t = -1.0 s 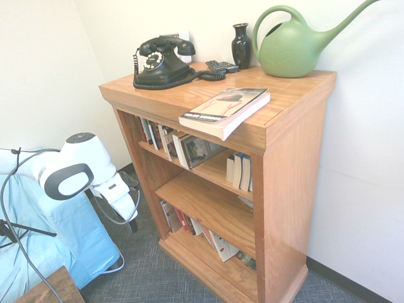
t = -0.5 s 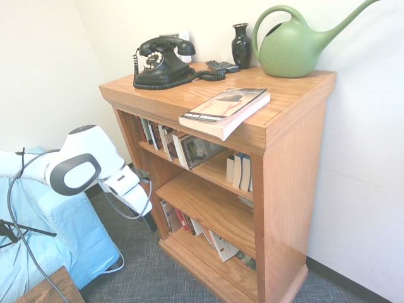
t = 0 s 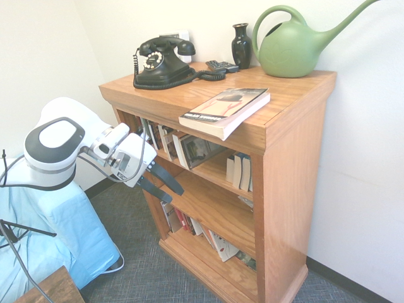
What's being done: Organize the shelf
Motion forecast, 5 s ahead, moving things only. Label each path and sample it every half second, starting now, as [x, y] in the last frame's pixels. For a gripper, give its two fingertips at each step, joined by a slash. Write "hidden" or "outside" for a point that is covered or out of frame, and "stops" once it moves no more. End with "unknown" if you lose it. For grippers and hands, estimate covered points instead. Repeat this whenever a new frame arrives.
paperback book with bowler hat cover: [225, 110] [225, 110] [225, 110] [225, 110] [225, 110] [226, 110] [225, 109] [214, 107] [165, 120] [152, 157] [166, 172]
gripper: [181, 186]/[171, 195] [187, 131]/[189, 158] [203, 106]/[204, 134] [216, 101]/[216, 129] [219, 105]/[220, 130] [220, 113]/[221, 126] [218, 115]/[218, 118] [203, 112]/[203, 115] [154, 135]/[153, 136] [142, 171]/[141, 171] [161, 187]/[160, 187]

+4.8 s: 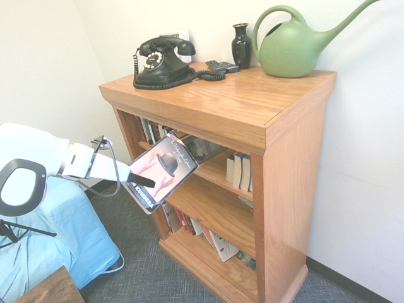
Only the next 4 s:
paperback book with bowler hat cover: [160, 172] [175, 173] [181, 167] [184, 165] [186, 162] [191, 157] [194, 155] stops
gripper: [152, 184]/[151, 183] [170, 182]/[168, 182] [176, 175]/[175, 175] [176, 172]/[174, 171] [180, 169]/[179, 168] [185, 163]/[183, 163] [190, 159]/[188, 158] [190, 159]/[188, 158] [189, 157]/[183, 156]

